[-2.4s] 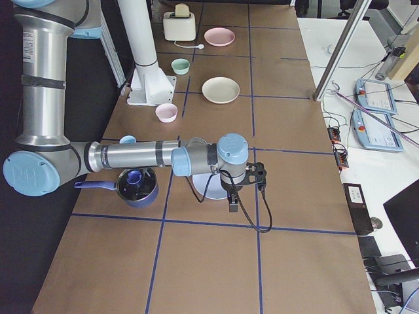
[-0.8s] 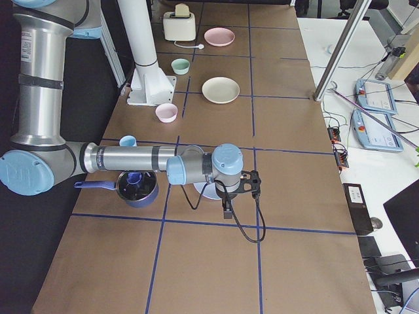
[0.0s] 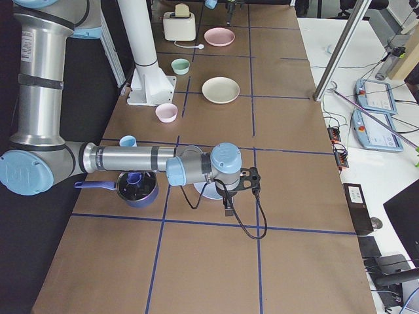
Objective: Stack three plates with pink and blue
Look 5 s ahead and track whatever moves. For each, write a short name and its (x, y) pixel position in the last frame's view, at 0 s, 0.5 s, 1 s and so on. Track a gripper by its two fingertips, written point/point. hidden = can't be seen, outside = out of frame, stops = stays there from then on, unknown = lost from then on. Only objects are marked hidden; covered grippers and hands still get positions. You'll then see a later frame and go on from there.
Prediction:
pink plate: (219, 37) (219, 37) (228, 46) (238, 57) (234, 70) (224, 85) (221, 90) stops
light blue plate: (217, 181) (217, 181) (217, 181) (217, 181) (217, 181) (217, 181) (217, 179) (217, 178) (217, 174) (219, 155) (223, 113)
left gripper: (229, 216)/(229, 211) (229, 215)/(229, 209) (228, 214)/(228, 209) (228, 213)/(228, 208) (228, 211)/(228, 206) (228, 208)/(228, 203) (226, 208)/(225, 204) (222, 210)/(221, 205) (220, 206)/(220, 202) (223, 184)/(223, 180) (225, 136)/(225, 133)
right gripper: (228, 26)/(228, 24) (225, 33)/(226, 30) (231, 41)/(232, 38) (238, 49)/(239, 47) (235, 57)/(235, 55) (225, 66)/(225, 64) (224, 64)/(224, 62) (226, 58)/(226, 55) (227, 54)/(227, 51) stops

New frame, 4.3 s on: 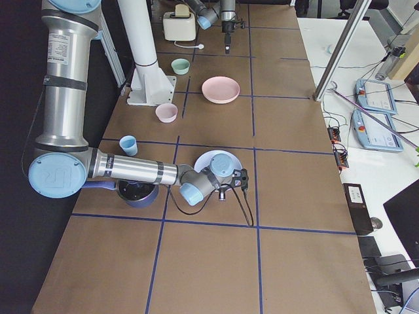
light blue plate: (218, 170) (221, 128) (224, 87) (223, 84) (222, 86) stops
left gripper: (222, 200)/(222, 197) (224, 153)/(224, 150) (226, 107)/(226, 104) (223, 102)/(223, 100) (224, 113)/(224, 110) (227, 129)/(227, 126) (230, 159)/(230, 155) (234, 188)/(233, 184) (236, 213)/(236, 207) stops
right gripper: (227, 53)/(227, 50) (228, 52)/(228, 49) (228, 50)/(228, 48) (228, 50)/(228, 48) (232, 45)/(232, 42) (235, 41)/(235, 38) outside outside outside outside outside

